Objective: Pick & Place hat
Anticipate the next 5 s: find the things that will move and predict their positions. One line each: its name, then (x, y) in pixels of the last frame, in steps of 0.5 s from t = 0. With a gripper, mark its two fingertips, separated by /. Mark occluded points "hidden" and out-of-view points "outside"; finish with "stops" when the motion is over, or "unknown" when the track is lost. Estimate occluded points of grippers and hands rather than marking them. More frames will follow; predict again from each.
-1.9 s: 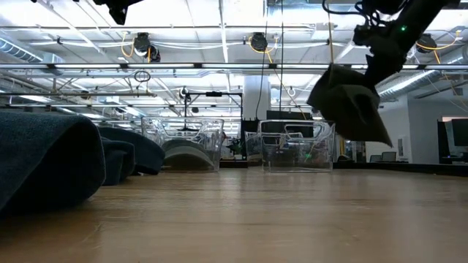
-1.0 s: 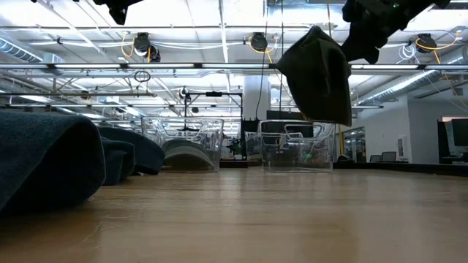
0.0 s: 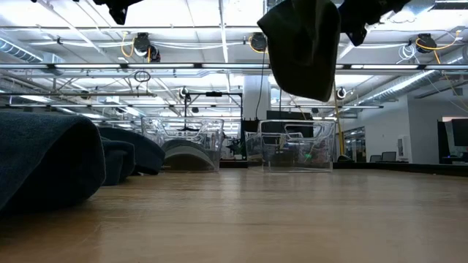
olive green baseball cap: (301, 45) (282, 35) (262, 37) (246, 37) (241, 23) (239, 27) (236, 28) (229, 32) (208, 39) (198, 8) (197, 33)
robot's left gripper: outside outside outside outside outside outside (244, 1)/outside outside outside outside (176, 17)/(176, 17)
robot's right gripper: (319, 27)/(319, 27) (300, 9)/(300, 9) (278, 17)/(278, 17) (263, 26)/(263, 26) (258, 10)/(258, 10) (256, 11)/(256, 11) (255, 10)/(255, 10) (254, 22)/(254, 22) (267, 41)/(272, 42) outside outside

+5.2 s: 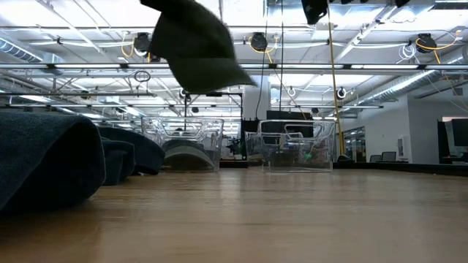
olive green baseball cap: (197, 45) (192, 79) (187, 92) (184, 102) (184, 113) (186, 125) (184, 137) stops
robot's left gripper: (182, 18)/(182, 17) (188, 46)/(188, 46) (184, 73)/(184, 73) (177, 70)/(177, 70) (184, 86)/(184, 86) (186, 88)/(185, 90) (194, 68)/(195, 72) outside outside stops
robot's right gripper: outside (299, 2)/(289, 13) (297, 23)/(290, 33) (296, 24)/(289, 33) (296, 23)/(289, 32) (296, 23)/(289, 32) (304, 7)/(296, 17) outside outside outside outside

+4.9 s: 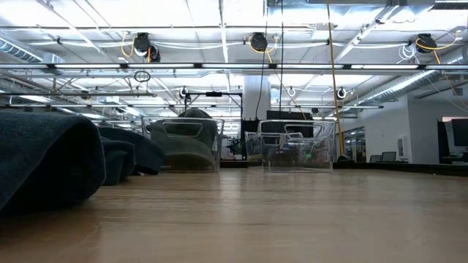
robot's right gripper: outside outside outside outside outside outside outside outside/(442, 128) (364, 88)/(359, 89) (343, 99)/(341, 96) (337, 120)/(334, 114)

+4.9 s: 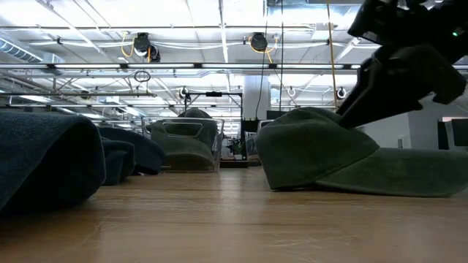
olive green baseball cap: (345, 156) (345, 156) (344, 156) (346, 155) (349, 121) (355, 81) (359, 60) (363, 47) (367, 42) stops
robot's right gripper: (338, 120)/(335, 113) (339, 126)/(337, 123) (336, 126)/(336, 124) (336, 125)/(336, 125) (346, 91)/(346, 91) (359, 41)/(359, 41) (362, 27)/(362, 27) (365, 18)/(365, 18) (368, 13)/(368, 13) stops

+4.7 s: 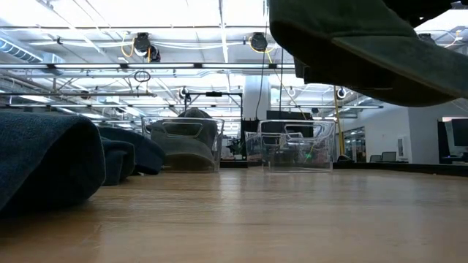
olive green baseball cap: (368, 41) (367, 41) (367, 42) (367, 42) (367, 42) (367, 42) (367, 42) (367, 42) (365, 39) (341, 38) (282, 38)
robot's right gripper: (371, 11)/(371, 11) (371, 10)/(371, 10) (371, 10)/(371, 10) (371, 10)/(371, 10) (371, 10)/(371, 10) (371, 10)/(371, 10) (371, 11)/(371, 11) (371, 11)/(371, 11) (371, 11)/(371, 11) outside (298, 11)/(298, 11)

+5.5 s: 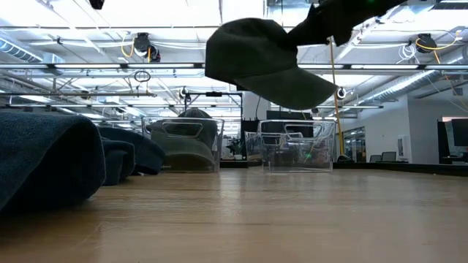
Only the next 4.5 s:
olive green baseball cap: (261, 63) (253, 61) (244, 58) (239, 52) (235, 44) (237, 47) (197, 53) (174, 69) (182, 74) (183, 85)
robot's left gripper: outside (190, 23)/(189, 2) (219, 34)/(219, 13) (223, 32)/(224, 11) (233, 22)/outside (234, 16)/(234, 7) (212, 17)/(212, 16) (190, 32)/(190, 32) (193, 47)/(193, 47) (190, 51)/(190, 51)
robot's right gripper: (281, 43)/(281, 43) (269, 48)/(269, 48) (265, 43)/(265, 43) (261, 37)/(261, 37) (258, 33)/(258, 33) (259, 36)/(259, 36) (256, 36)/(258, 38) (257, 46)/(261, 49) (258, 51)/(262, 54) (260, 55)/(263, 57)

